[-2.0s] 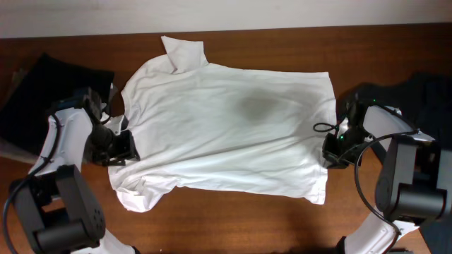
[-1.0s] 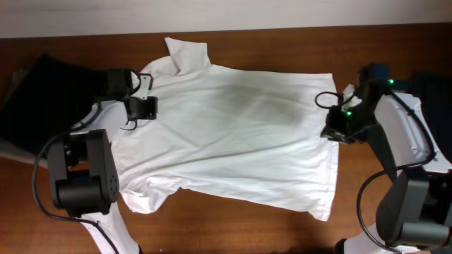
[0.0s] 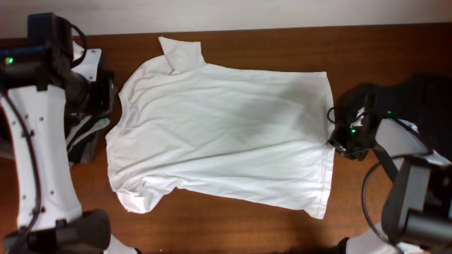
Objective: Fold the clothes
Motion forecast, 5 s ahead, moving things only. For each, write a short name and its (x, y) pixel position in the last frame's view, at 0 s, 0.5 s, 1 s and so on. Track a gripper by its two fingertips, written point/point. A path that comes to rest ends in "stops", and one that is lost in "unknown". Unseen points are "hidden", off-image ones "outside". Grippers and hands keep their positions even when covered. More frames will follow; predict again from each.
robot's left gripper: (103, 107)/(110, 106) (140, 183)/(152, 180) (155, 186)/(155, 186) (172, 178)/(172, 178) (156, 185)/(167, 184) (161, 182)/(175, 182) (146, 185)/(162, 184) (122, 185)/(133, 181) (132, 187)/(132, 187) (122, 161)/(122, 161) (122, 161)/(122, 161)
robot's right gripper: (327, 143)/(335, 149) (327, 142)/(340, 152) (327, 142)/(341, 152) (330, 146)/(345, 156) (330, 146)/(345, 156) (330, 146)/(345, 156) (332, 149)/(348, 159) (332, 151)/(348, 161) (332, 151)/(348, 161) (325, 186)/(337, 196) (314, 208)/(322, 217)

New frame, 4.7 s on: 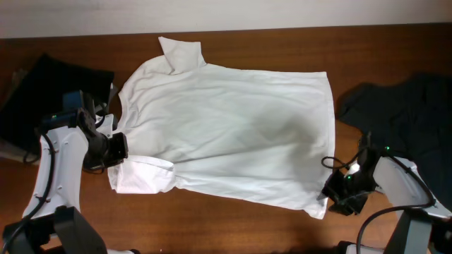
white T-shirt: (220, 131) (221, 124) (221, 117) (222, 111) (222, 112) (225, 114) (229, 117) (233, 121) (233, 121) (233, 121) (238, 124)
robot's left gripper: (122, 161)/(122, 161) (122, 161)/(122, 161) (112, 150)/(112, 150) (102, 112)/(102, 112) (103, 123)/(125, 121) (126, 159)/(129, 158) (122, 152)/(126, 151) (146, 149)/(149, 149) (134, 151)/(145, 149) (145, 157)/(145, 157) (126, 132)/(142, 130)
robot's right gripper: (318, 199)/(328, 209) (313, 207)/(322, 218) (334, 181)/(335, 181) (335, 143)/(335, 143) (325, 140)/(336, 148) (319, 159)/(321, 160) (340, 165)/(340, 165) (341, 164)/(341, 164) (341, 164)/(341, 164) (341, 165)/(341, 165) (345, 173)/(346, 174)

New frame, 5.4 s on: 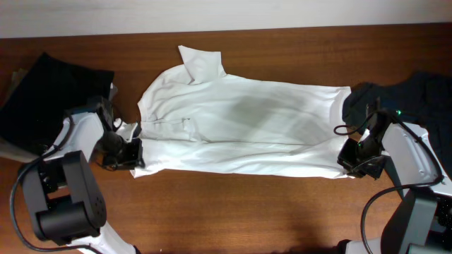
white T-shirt: (239, 124) (242, 129) (243, 135) (243, 135) (243, 135) (243, 135) (243, 135) (244, 135) (244, 135) (243, 135) (240, 133)
robot's left gripper: (137, 167)/(144, 166) (128, 146)/(129, 146) (141, 118)/(157, 120) (195, 127)/(198, 129) (214, 112)/(220, 117) (156, 116)/(173, 120) (158, 128)/(166, 128) (166, 88)/(180, 91) (163, 76)/(183, 82) (174, 68)/(190, 73) (161, 82)/(161, 82)
robot's right gripper: (346, 173)/(346, 173) (348, 189)/(349, 189) (343, 163)/(354, 169) (337, 159)/(349, 166) (337, 157)/(350, 164) (334, 148)/(350, 156) (348, 124)/(359, 131) (346, 111)/(346, 111) (354, 104)/(364, 110) (342, 96)/(357, 103) (349, 99)/(364, 107)

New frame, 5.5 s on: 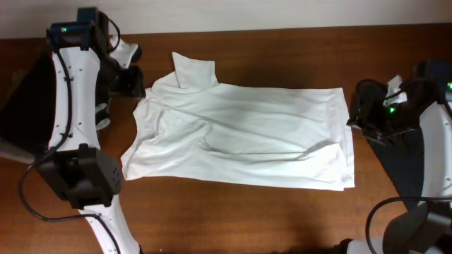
white T-shirt: (237, 132) (237, 132) (244, 145) (244, 145) (240, 147) (237, 149) stops
robot's left gripper: (130, 97)/(144, 97) (138, 151)/(148, 149) (136, 191)/(136, 191) (144, 149)/(162, 147) (143, 161)/(143, 161) (146, 127)/(162, 128) (159, 121)/(159, 121) (196, 138)/(196, 138) (171, 108)/(186, 115) (160, 129)/(160, 129) (152, 125)/(157, 126)
robot's right gripper: (347, 124)/(362, 134) (339, 166)/(339, 166) (336, 204)/(336, 204) (340, 175)/(347, 181) (332, 198)/(332, 198) (342, 171)/(351, 177) (341, 167)/(349, 174) (340, 165)/(350, 173) stops

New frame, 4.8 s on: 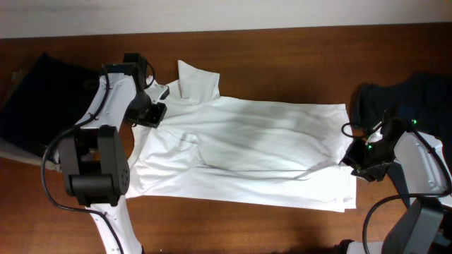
white T-shirt: (234, 148) (234, 148) (233, 147) (232, 147) (231, 147) (230, 147) (230, 148) (230, 150) (229, 162) (230, 170) (230, 170)
robot's left gripper: (156, 126)/(156, 126) (148, 125)/(161, 128) (148, 124)/(148, 124) (128, 103)/(144, 105) (190, 62)/(205, 70) (197, 77)/(197, 77) (184, 80)/(184, 80) (180, 79)/(180, 79) (163, 106)/(163, 106) (160, 150)/(162, 150) (147, 152)/(160, 153)
robot's right gripper: (340, 164)/(351, 173) (340, 164)/(351, 173) (339, 164)/(351, 173) (340, 141)/(354, 150) (351, 103)/(370, 114) (347, 98)/(365, 108) (327, 99)/(342, 106) (339, 111)/(339, 112) (343, 147)/(343, 147) (331, 178)/(341, 183) (329, 173)/(344, 180)

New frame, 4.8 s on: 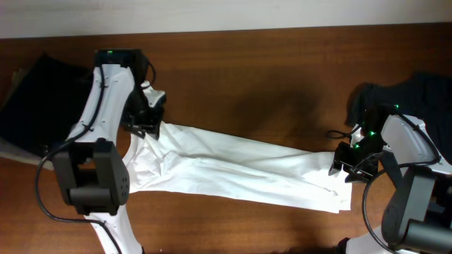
white T-shirt: (230, 170) (230, 170) (230, 170) (230, 170) (228, 170) (225, 169) (225, 169) (225, 168) (225, 164) (226, 144) (225, 143)
robot's left gripper: (146, 137)/(158, 139) (161, 166)/(162, 166) (181, 165)/(181, 165) (136, 138)/(156, 136) (146, 138)/(146, 138) (141, 139)/(141, 139) (140, 140)/(141, 140) (125, 141)/(138, 137) (167, 155)/(168, 155) (157, 121)/(170, 121) (136, 103)/(157, 101)
robot's right gripper: (329, 174)/(344, 181) (329, 173)/(344, 180) (329, 173)/(344, 180) (329, 168)/(344, 175) (330, 154)/(345, 161) (330, 157)/(334, 158) (343, 157)/(344, 157) (345, 148)/(354, 156) (306, 169)/(307, 169) (312, 140)/(323, 146) (333, 141)/(352, 154)

